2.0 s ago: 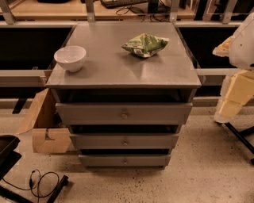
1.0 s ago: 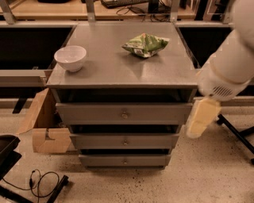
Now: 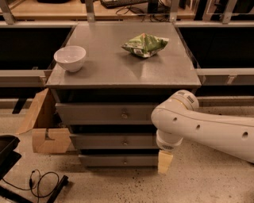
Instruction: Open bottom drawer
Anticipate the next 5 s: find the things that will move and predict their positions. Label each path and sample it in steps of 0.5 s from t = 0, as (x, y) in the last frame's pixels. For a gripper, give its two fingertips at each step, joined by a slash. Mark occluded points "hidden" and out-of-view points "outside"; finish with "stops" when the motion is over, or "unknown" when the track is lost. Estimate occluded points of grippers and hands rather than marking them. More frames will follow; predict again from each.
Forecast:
robot gripper with yellow fingers: (162, 173)/(161, 168) (159, 175)/(158, 170) (149, 182)/(149, 176) (142, 186)/(142, 179) (141, 187)/(141, 180) (141, 187)/(141, 181) (140, 189)/(140, 182) (141, 186)/(141, 179) (141, 182)/(141, 175) (140, 179)/(140, 170) (140, 175)/(140, 165)

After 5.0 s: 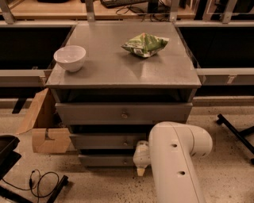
grey drawer with round knob: (125, 159) (125, 159) (125, 159) (125, 160) (125, 161) (125, 162) (125, 163) (125, 163) (125, 164) stops
robot gripper with yellow fingers: (140, 175)/(140, 165) (140, 169)/(140, 158) (141, 165)/(141, 158) (141, 164)/(141, 160) (142, 165)/(142, 162) (143, 166)/(143, 163) (144, 168)/(144, 165) (144, 168)/(144, 165) (145, 170)/(145, 167) stops

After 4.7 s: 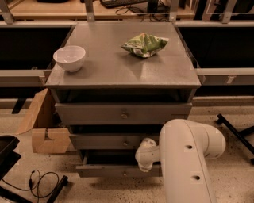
grey drawer with round knob: (124, 165) (124, 165) (125, 166) (125, 166) (125, 167) (125, 167) (125, 168) (125, 169) (124, 169) stops
robot gripper with yellow fingers: (145, 172)/(145, 168) (145, 173)/(145, 169) (145, 174)/(145, 170) (146, 175)/(146, 172) (146, 176)/(146, 173) (146, 178)/(146, 174) (146, 179)/(146, 175) (147, 180)/(147, 176) (147, 182)/(147, 178) (147, 183)/(147, 179) (147, 185)/(147, 181)

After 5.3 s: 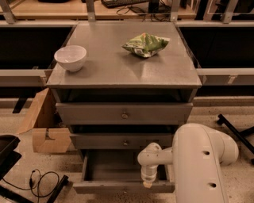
grey drawer with round knob: (125, 172) (125, 174) (124, 176) (125, 177) (125, 178) stops
robot gripper with yellow fingers: (147, 187)/(147, 183) (148, 191)/(148, 186) (147, 195)/(147, 190) (148, 196)/(148, 191) (147, 199)/(147, 194) (147, 199)/(147, 194) (147, 199)/(147, 194) (147, 201)/(147, 195) (146, 201)/(147, 196) stops

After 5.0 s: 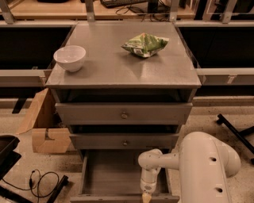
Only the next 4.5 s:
robot gripper with yellow fingers: (146, 201)/(146, 197) (146, 201)/(146, 197) (145, 201)/(146, 197) (145, 201)/(146, 197) (145, 201)/(146, 197) (145, 201)/(146, 196) (144, 201)/(146, 195) (149, 201)/(150, 195) (153, 201)/(154, 195) (156, 201)/(156, 195)

